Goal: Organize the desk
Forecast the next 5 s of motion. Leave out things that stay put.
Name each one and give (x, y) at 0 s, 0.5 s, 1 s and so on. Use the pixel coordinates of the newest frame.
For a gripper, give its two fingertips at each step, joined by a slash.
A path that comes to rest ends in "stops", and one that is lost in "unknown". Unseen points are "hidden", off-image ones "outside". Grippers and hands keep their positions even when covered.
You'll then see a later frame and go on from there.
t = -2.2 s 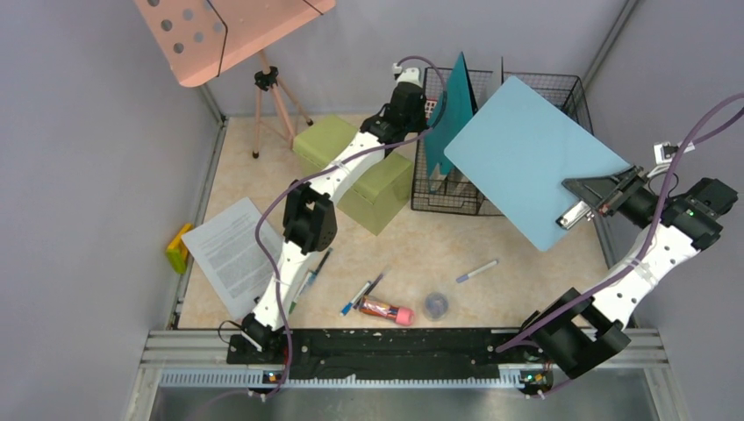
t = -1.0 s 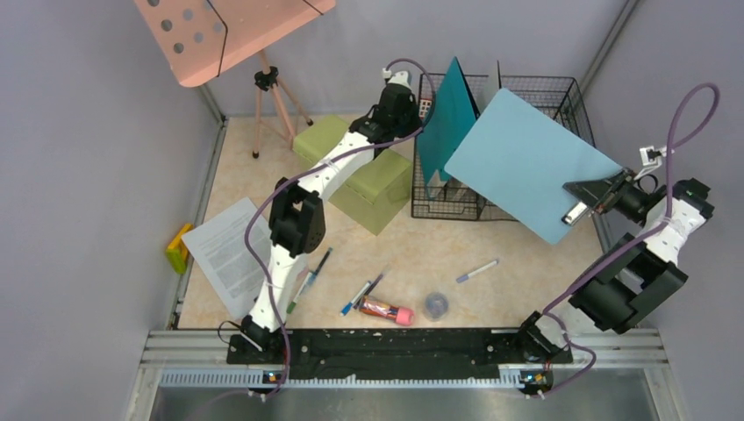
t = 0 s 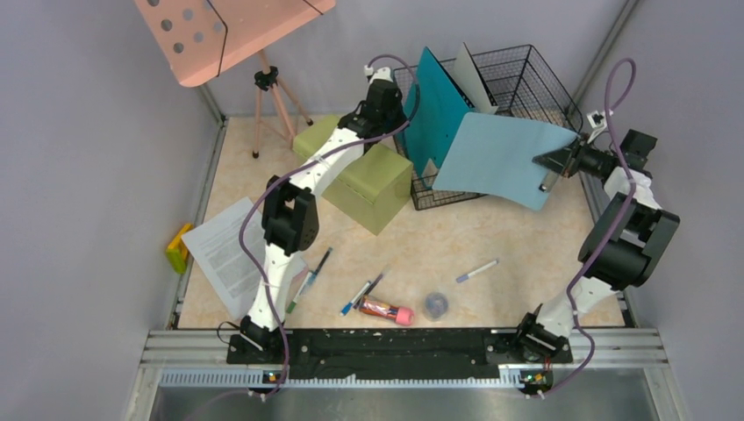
light blue clipboard: (505, 159) (518, 155) (538, 170) (558, 185) (578, 201) (562, 205) (553, 208) (570, 203) (577, 203) (573, 205) (569, 205)
robot's left gripper: (406, 122)/(407, 122) (403, 126)/(414, 122) (401, 134)/(425, 125) (394, 126)/(420, 118) (389, 130)/(414, 122) (386, 131)/(411, 123) stops
robot's right gripper: (534, 158)/(534, 158) (555, 164)/(556, 164) (586, 206)/(587, 206) (600, 225)/(601, 226) (605, 216)/(605, 217) (586, 220)/(585, 221) (583, 223)/(583, 224) (599, 223)/(599, 224) (603, 223)/(603, 224) (596, 223)/(595, 224) (597, 220)/(597, 221)

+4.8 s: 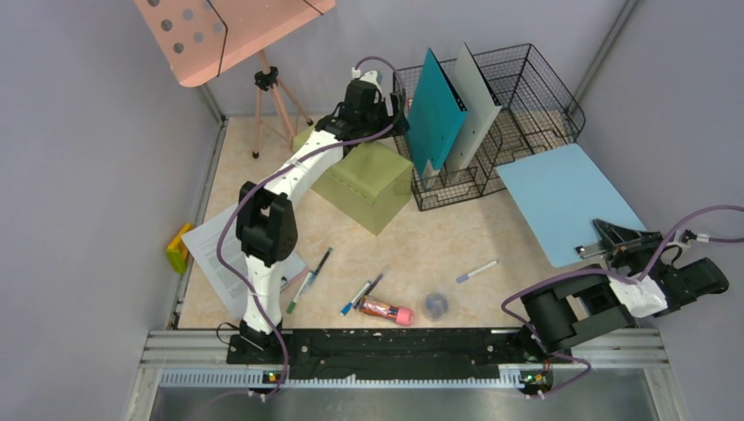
light blue clipboard: (570, 205) (569, 205) (567, 204) (570, 203) (575, 202) (581, 201) (579, 199) (581, 196) (583, 194) (576, 196) (576, 194)
robot's right gripper: (597, 221)/(596, 222) (597, 220)/(596, 221) (595, 221)/(594, 222) (602, 220)/(601, 221) (604, 220)/(603, 222) (608, 219)/(608, 220) (606, 218)/(606, 220) (601, 200)/(601, 201) (610, 206)/(610, 207) (602, 210)/(601, 212) (604, 211)/(603, 212)

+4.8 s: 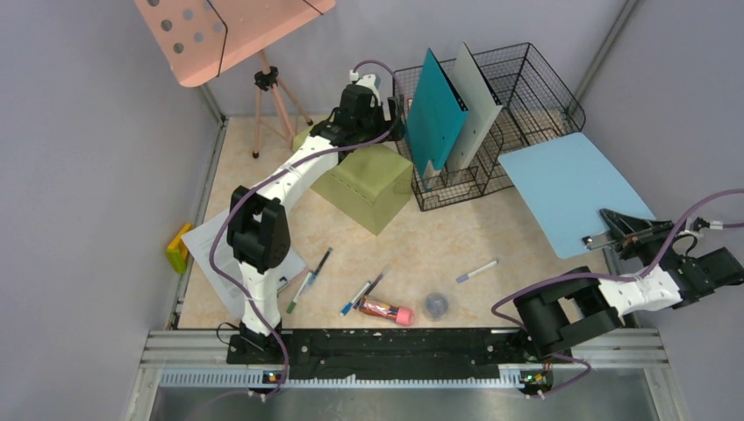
light blue clipboard: (575, 194) (577, 194) (572, 191) (568, 190) (565, 190) (566, 188) (569, 185) (570, 184) (568, 184) (560, 186) (561, 192)
robot's left gripper: (378, 133)/(405, 130) (378, 133)/(405, 130) (378, 133)/(405, 130) (378, 133)/(405, 130) (378, 133)/(405, 130) (378, 133)/(404, 130) (376, 132)/(403, 130) (382, 132)/(409, 130) (394, 131)/(416, 131) (405, 130)/(407, 130) (403, 129)/(405, 129)
robot's right gripper: (604, 210)/(603, 212) (608, 210)/(607, 211) (596, 211)/(595, 213) (592, 209)/(591, 211) (586, 210)/(585, 211) (586, 208)/(585, 209) (589, 205)/(588, 207) (592, 204)/(591, 205) (593, 203)/(592, 204) (588, 205)/(587, 207) (587, 207)/(586, 209)

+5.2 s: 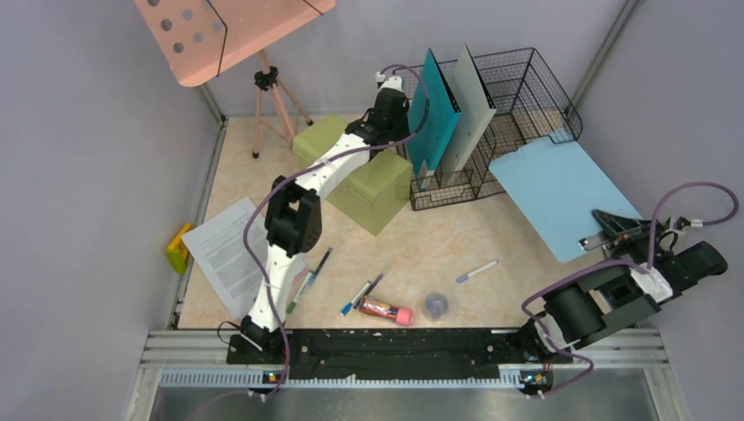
light blue clipboard: (563, 195) (556, 195) (550, 188) (544, 182) (538, 164) (531, 150) (523, 135) (518, 125) (515, 120) stops
robot's right gripper: (596, 211)/(595, 213) (580, 216)/(579, 217) (567, 214)/(566, 216) (569, 206)/(568, 207) (559, 190)/(558, 191) (546, 161)/(546, 163) (538, 152)/(538, 153) (532, 142)/(532, 143) (526, 134)/(526, 135) (527, 127)/(524, 137) (536, 136)/(534, 147)

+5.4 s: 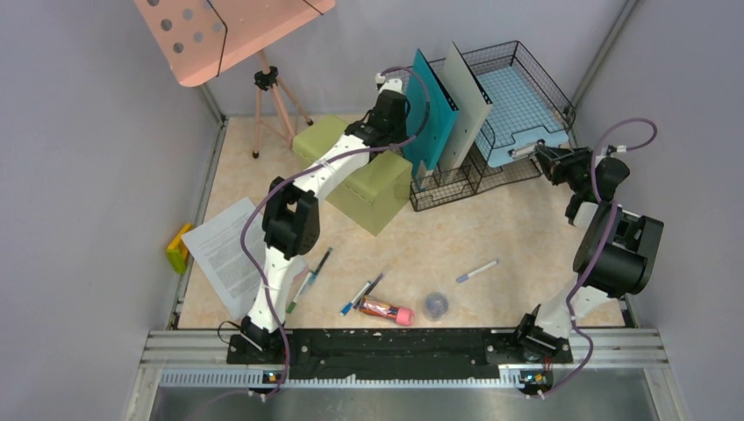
robot's left gripper: (399, 132)/(402, 132) (399, 132)/(402, 132) (397, 131)/(400, 131) (387, 132)/(397, 132) (361, 114)/(391, 119) (266, 140)/(304, 149) (206, 249)/(243, 245) (202, 286)/(233, 273) (210, 297)/(239, 284) (211, 296)/(235, 284) (223, 283)/(236, 277)
robot's right gripper: (537, 147)/(537, 151) (535, 144)/(534, 146) (545, 146)/(544, 156) (554, 156)/(558, 164) (519, 146)/(529, 146) (437, 153)/(449, 134) (318, 218)/(326, 193) (289, 246)/(300, 229) (286, 256)/(298, 242) (277, 262)/(290, 251) (273, 273)/(284, 267)

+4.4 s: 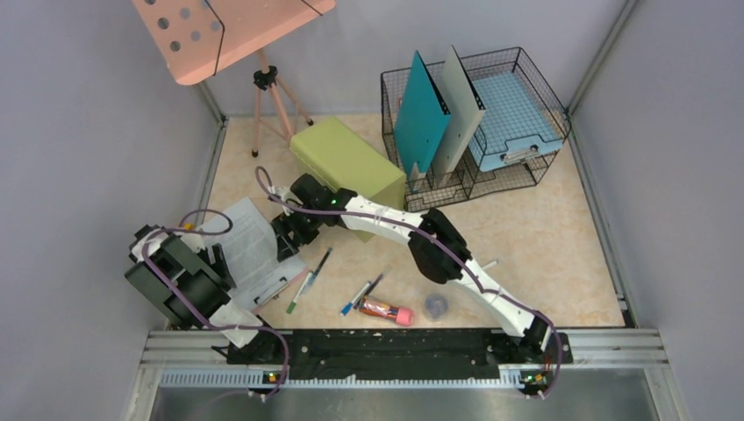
clipboard with printed paper: (243, 258) (251, 254) (258, 249) (257, 248) (258, 247) (258, 247) (258, 247) (258, 247) (261, 247) (275, 246) (274, 245)
white marker with green cap: (299, 292) (302, 293) (304, 294) (303, 294) (303, 294) (303, 294) (303, 294) (303, 294) (305, 295) (314, 299) (314, 299)
robot's left gripper: (211, 296)/(236, 284) (221, 284)/(236, 277) (223, 275)/(223, 275) (219, 268)/(219, 268) (217, 257)/(217, 257) (232, 255)/(252, 261) (219, 262)/(248, 260) (218, 264)/(247, 257) (222, 259)/(243, 253) (237, 252)/(238, 252) (235, 248)/(235, 248)
robot's right gripper: (280, 260)/(293, 249) (273, 273)/(284, 267) (277, 271)/(288, 264) (285, 259)/(298, 250) (291, 258)/(303, 246) (302, 248)/(312, 232) (298, 244)/(314, 226) (285, 243)/(303, 228) (272, 244)/(288, 235) (272, 242)/(286, 234) (290, 244)/(306, 230)

